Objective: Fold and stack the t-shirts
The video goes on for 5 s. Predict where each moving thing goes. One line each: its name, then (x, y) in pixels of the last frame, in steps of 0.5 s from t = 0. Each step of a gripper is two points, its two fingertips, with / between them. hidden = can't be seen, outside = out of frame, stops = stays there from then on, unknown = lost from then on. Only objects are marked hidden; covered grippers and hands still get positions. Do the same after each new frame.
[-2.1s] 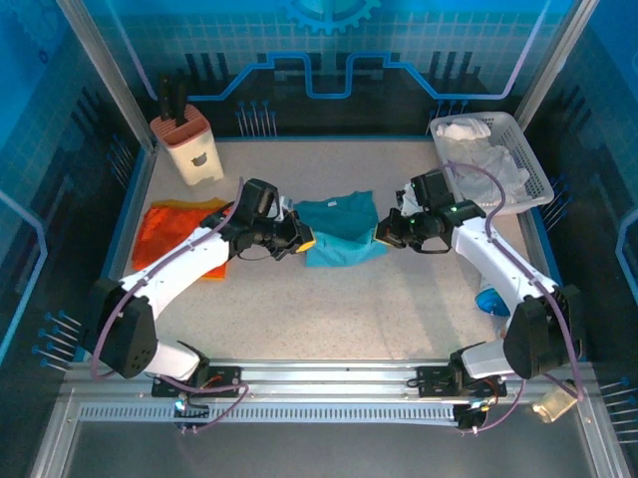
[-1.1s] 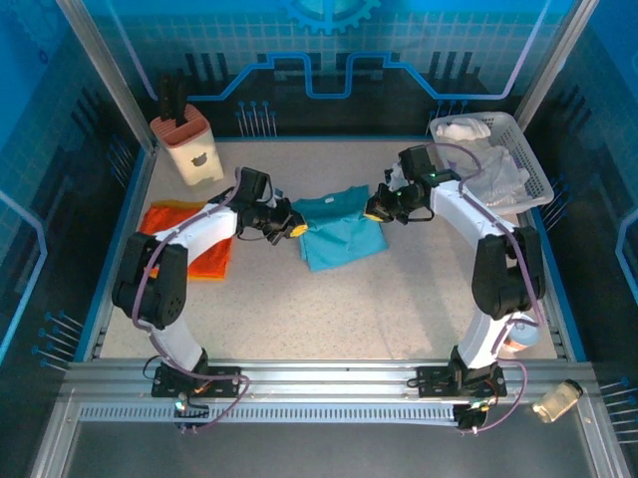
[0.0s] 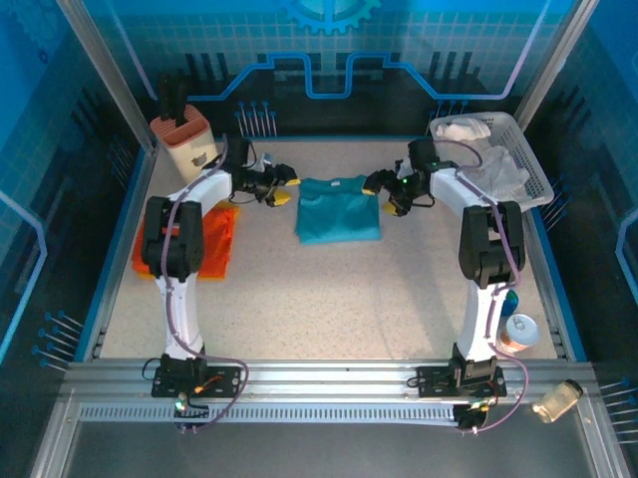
teal t-shirt: (338, 210) (338, 210) (339, 212) (342, 233) (345, 276) stops
robot's left gripper: (291, 196)/(299, 183) (303, 240)/(311, 233) (308, 237)/(309, 235) (306, 261)/(306, 261) (304, 309)/(313, 304) (290, 257)/(306, 252) (300, 255)/(313, 254) (303, 261)/(315, 261) (308, 265)/(316, 266) (300, 268)/(313, 269) (305, 267)/(314, 267)
robot's right gripper: (364, 192)/(382, 207) (370, 229)/(386, 239) (371, 233)/(376, 236) (378, 258)/(379, 259) (383, 305)/(387, 306) (372, 261)/(393, 264) (365, 251)/(380, 252) (369, 256)/(382, 256) (372, 255)/(377, 256) (374, 260)/(378, 260) (375, 260)/(377, 260)

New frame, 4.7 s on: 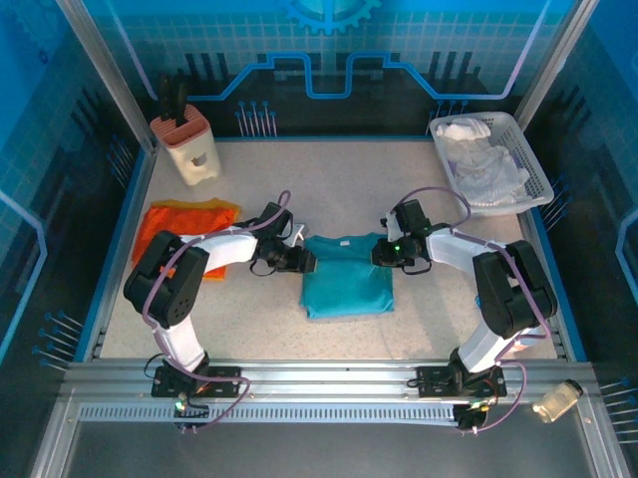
teal t-shirt: (347, 277) (347, 277) (349, 273) (352, 266) (355, 258) (355, 257) (354, 255) (353, 250) (351, 244) (349, 240) (346, 241)
robot's left gripper: (301, 268)/(313, 269) (308, 269)/(312, 268) (313, 256)/(314, 256) (316, 251)/(316, 251) (320, 236)/(320, 236) (317, 235)/(317, 235) (316, 232)/(316, 232) (312, 233)/(312, 233) (308, 229)/(308, 229) (301, 236)/(304, 234) (293, 235)/(301, 230)
robot's right gripper: (374, 260)/(377, 260) (375, 260)/(376, 260) (381, 251)/(381, 251) (391, 244)/(391, 244) (392, 227)/(393, 227) (389, 222)/(390, 223) (381, 216)/(382, 217) (372, 205)/(372, 205) (365, 199)/(366, 199) (351, 192)/(364, 198) (351, 197)/(372, 206)

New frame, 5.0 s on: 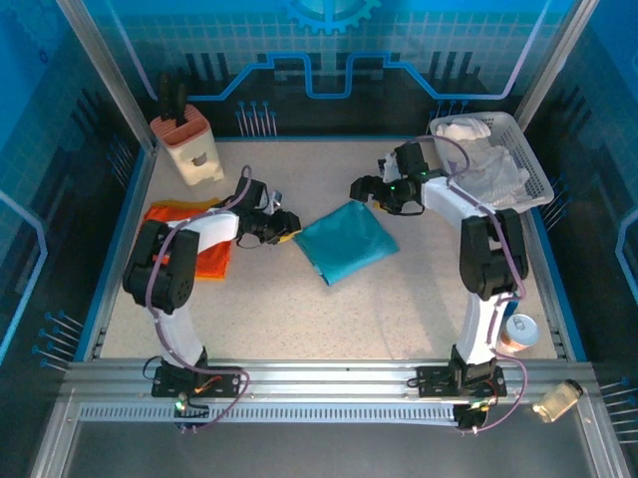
teal t-shirt: (346, 241) (346, 241) (347, 243) (348, 246) (337, 246) stops
robot's left gripper: (293, 234)/(301, 230) (340, 252)/(346, 248) (347, 271)/(351, 269) (342, 281)/(343, 280) (318, 280)/(321, 279) (317, 237)/(322, 234) (313, 236)/(318, 233) (293, 232)/(300, 227) (276, 248)/(290, 241) (292, 252)/(305, 246) (298, 249)/(307, 244)
robot's right gripper: (351, 197)/(373, 206) (353, 218)/(370, 235) (351, 224)/(367, 241) (352, 229)/(368, 245) (357, 223)/(374, 240) (331, 204)/(347, 218) (327, 201)/(344, 217) (336, 200)/(350, 217) (335, 200)/(356, 211) (352, 232)/(378, 241) (356, 232)/(381, 242)

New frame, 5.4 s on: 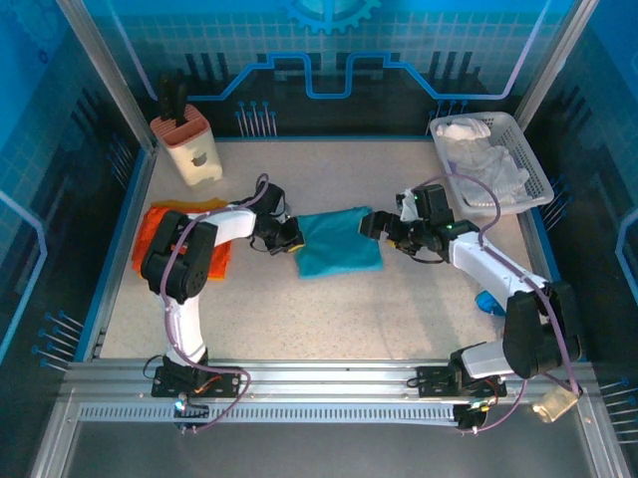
teal t-shirt: (337, 242) (329, 243) (292, 238) (254, 233) (220, 228) (209, 229) (202, 230) (195, 232) (189, 233) stops
robot's left gripper: (302, 246)/(302, 246) (296, 241)/(296, 241) (252, 229)/(252, 229) (222, 215)/(222, 215) (208, 210)/(209, 210) (195, 208)/(195, 208) (178, 202)/(178, 202) (165, 210)/(165, 210) (144, 220)/(162, 220) (128, 216)/(167, 211) (180, 229)/(213, 218)
robot's right gripper: (362, 229)/(386, 241) (372, 227)/(397, 239) (371, 229)/(396, 241) (366, 227)/(391, 239) (363, 223)/(388, 235) (360, 227)/(385, 239) (354, 226)/(378, 238) (348, 222)/(372, 234) (345, 227)/(369, 238) (351, 226)/(378, 234) (393, 217)/(428, 216)

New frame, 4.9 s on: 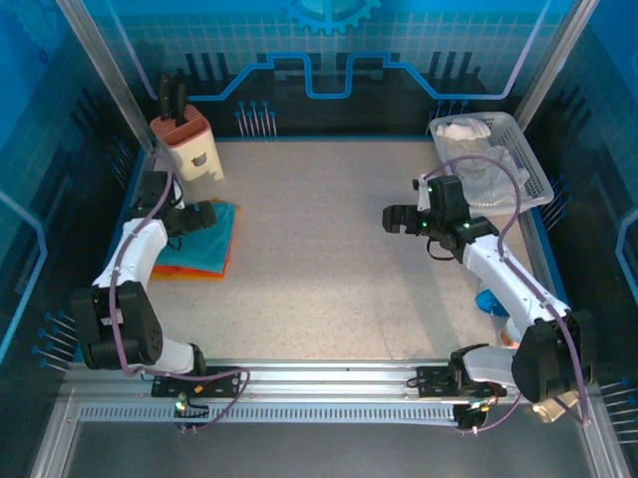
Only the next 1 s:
robot's left gripper: (173, 227)/(207, 217) (195, 233)/(226, 225) (206, 226)/(237, 224)
robot's right gripper: (389, 216)/(423, 216) (419, 225)/(455, 224) (417, 227)/(451, 225)

